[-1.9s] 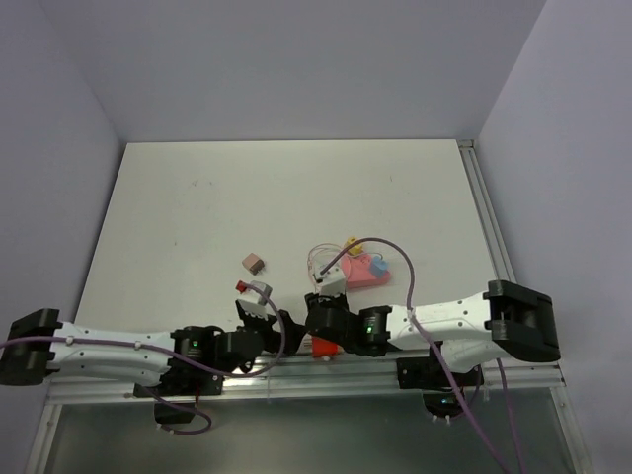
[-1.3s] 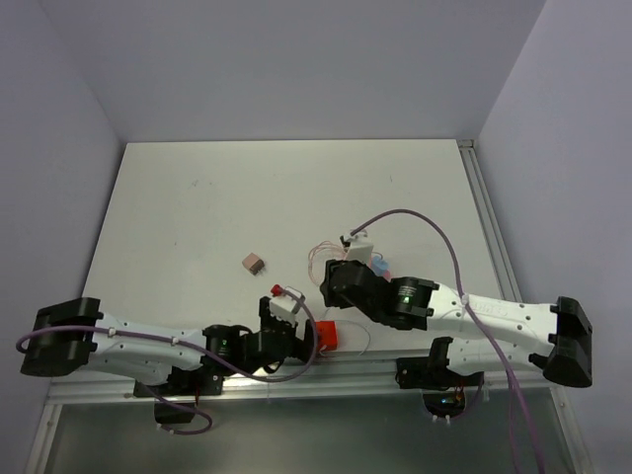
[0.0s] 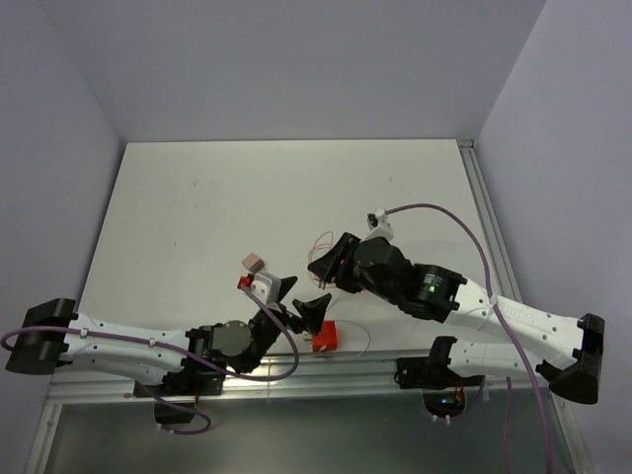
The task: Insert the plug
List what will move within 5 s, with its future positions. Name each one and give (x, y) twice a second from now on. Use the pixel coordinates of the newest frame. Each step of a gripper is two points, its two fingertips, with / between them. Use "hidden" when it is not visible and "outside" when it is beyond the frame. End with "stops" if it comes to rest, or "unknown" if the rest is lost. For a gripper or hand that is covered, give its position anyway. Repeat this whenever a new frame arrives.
pink plug with cable: (318, 275) (312, 278) (310, 278) (305, 292) (305, 301) (306, 308) (308, 312) (318, 309) (330, 304) (330, 308) (322, 321)
robot's left gripper: (297, 277)/(329, 292) (301, 271)/(325, 281) (311, 274)/(320, 280) (300, 291)/(306, 300) (306, 303)/(311, 313) (306, 306)/(311, 317) (307, 310)/(311, 321) (305, 309)/(311, 323) (285, 298)/(309, 323) (276, 317)/(292, 319) (270, 326)/(287, 322)
robot's right gripper: (310, 266)/(324, 272) (303, 270)/(316, 276) (301, 271)/(314, 275) (305, 297)/(320, 295) (306, 308)/(323, 306) (307, 305)/(321, 303) (307, 310)/(318, 309) (307, 312)/(317, 311) (329, 290)/(345, 288) (327, 305)/(345, 302) (315, 323)/(334, 320)

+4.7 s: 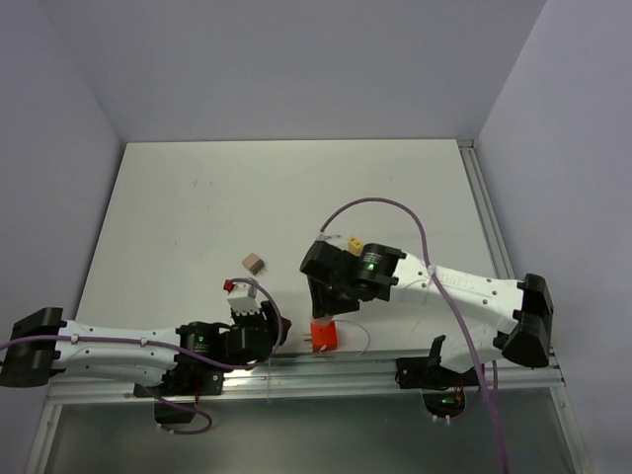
red cube socket adapter: (323, 336) (323, 336) (323, 337) (322, 337) (324, 337) hidden hidden hidden (321, 320) stops
robot's left gripper: (272, 322)/(289, 320) (268, 326)/(284, 321) (262, 325)/(277, 319) (260, 325)/(275, 319) (257, 328)/(271, 322) (256, 327)/(268, 320) (250, 329)/(263, 322) (246, 329)/(272, 317) (279, 314)/(310, 322) (299, 303)/(327, 325) (306, 305)/(321, 319)
robot's right gripper: (316, 314)/(335, 310) (318, 323)/(337, 320) (318, 321)/(337, 318) (314, 322)/(333, 318) (315, 324)/(334, 320) (316, 327)/(334, 322) (311, 318)/(328, 313) (307, 313)/(339, 303) (344, 300)/(370, 293) (359, 309)/(384, 302) (360, 310)/(385, 303)

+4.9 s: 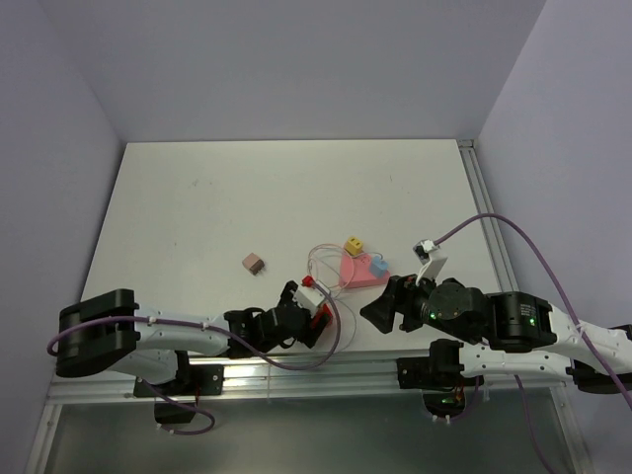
red cube socket adapter: (319, 317) (317, 313) (302, 299) (292, 296) (284, 295) stops
pink plug with cable: hidden (312, 297) (290, 285) (278, 282) (272, 281) (272, 280) (272, 280) (272, 280) (272, 280) hidden (272, 280)
brown plug: (254, 264) (254, 264) hidden hidden (254, 264) (254, 264) (254, 264) (253, 268) (243, 248) (252, 258) (260, 269)
robot's left gripper: (304, 302)/(325, 322) (304, 302)/(320, 316) (286, 296)/(300, 297) (279, 292)/(291, 288) (257, 297)/(279, 288) (226, 257)/(252, 235) (229, 268)/(250, 245) (243, 273)/(251, 263) (231, 261)/(240, 251) (247, 252)/(257, 244) (256, 263)/(265, 256)
robot's right gripper: (360, 310)/(385, 302) (354, 311)/(380, 303) (337, 317)/(365, 306) (325, 312)/(353, 302) (321, 310)/(349, 299) (320, 304)/(348, 294) (328, 300)/(355, 291) (328, 301)/(356, 292) (323, 304)/(351, 294) (278, 291)/(302, 275) (254, 271)/(274, 260)

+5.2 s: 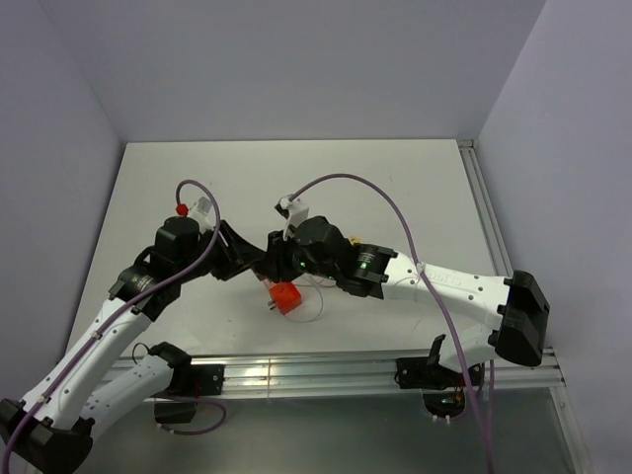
brown plug: (261, 270) (290, 261) (285, 243) (283, 241) (282, 241) (281, 241) (286, 253) (292, 285) (280, 263) (273, 246) (277, 246)
robot's left gripper: (255, 261)/(265, 254) (252, 253)/(263, 250) (274, 254)/(276, 260) (278, 254)/(278, 260) (282, 249)/(282, 254) (279, 249)/(279, 251) (283, 259)/(285, 262) (285, 291)/(286, 296) (273, 271)/(277, 276) (262, 248)/(269, 253) (268, 247)/(275, 253)
robot's right gripper: (258, 265)/(266, 261) (290, 260)/(297, 258) (286, 240)/(290, 240) (284, 238)/(287, 238) (282, 240)/(286, 239) (280, 238)/(283, 238) (283, 249)/(297, 241) (304, 293)/(310, 279) (290, 261)/(311, 252) (271, 228)/(299, 226) (270, 243)/(298, 241)

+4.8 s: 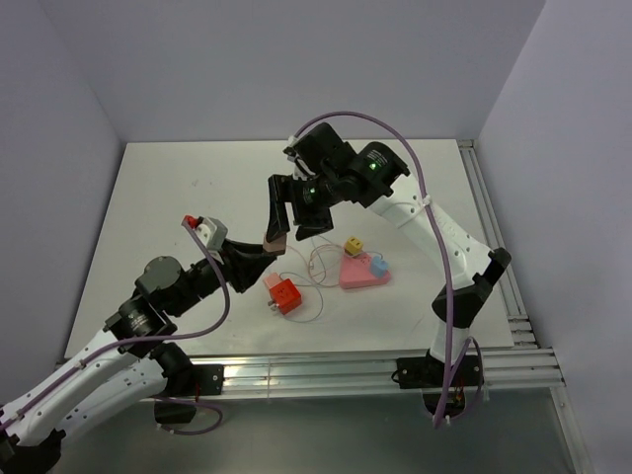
brown plug: (275, 245) (282, 248) (284, 253) (284, 255) (283, 254) (285, 255) (289, 262) (303, 257) hidden hidden hidden
robot's left gripper: (267, 247)/(274, 253) (274, 251)/(281, 257) (275, 256)/(282, 262) (275, 258)/(282, 264) (273, 256)/(280, 262) (275, 258)/(282, 264) (270, 258)/(283, 268) (247, 276)/(274, 269) (236, 299)/(257, 278) (238, 318)/(260, 294) (239, 321)/(258, 295)
robot's right gripper: (268, 239)/(296, 238) (271, 247)/(295, 246) (272, 252)/(289, 251) (272, 254)/(289, 253) (274, 256)/(294, 254) (274, 255)/(293, 253) (276, 259)/(292, 257) (308, 251)/(324, 247) (285, 275)/(300, 267) (280, 286)/(295, 276) (273, 284)/(287, 274)

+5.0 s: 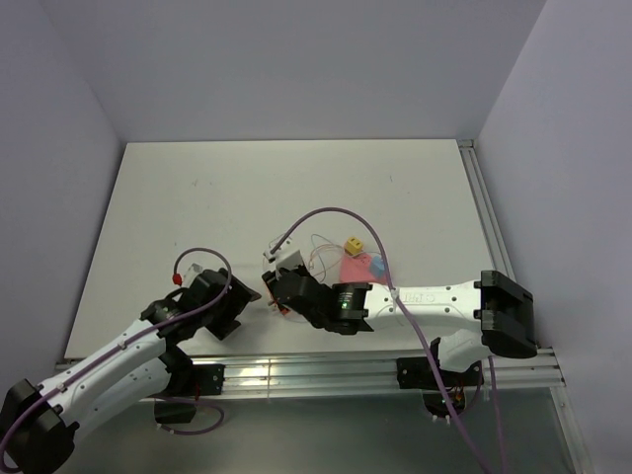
red cube socket adapter: (284, 295) (284, 295) hidden hidden hidden (284, 297) (282, 296) (280, 294) (278, 292) (275, 289) (273, 274)
robot's right gripper: (273, 285)/(287, 275) (279, 295)/(293, 285) (276, 296)/(289, 286) (276, 292)/(289, 282) (279, 292)/(292, 282) (279, 291)/(292, 282) (273, 289)/(286, 280) (271, 292)/(283, 282) (268, 291)/(281, 281) (265, 287)/(278, 278) (263, 266)/(277, 259)

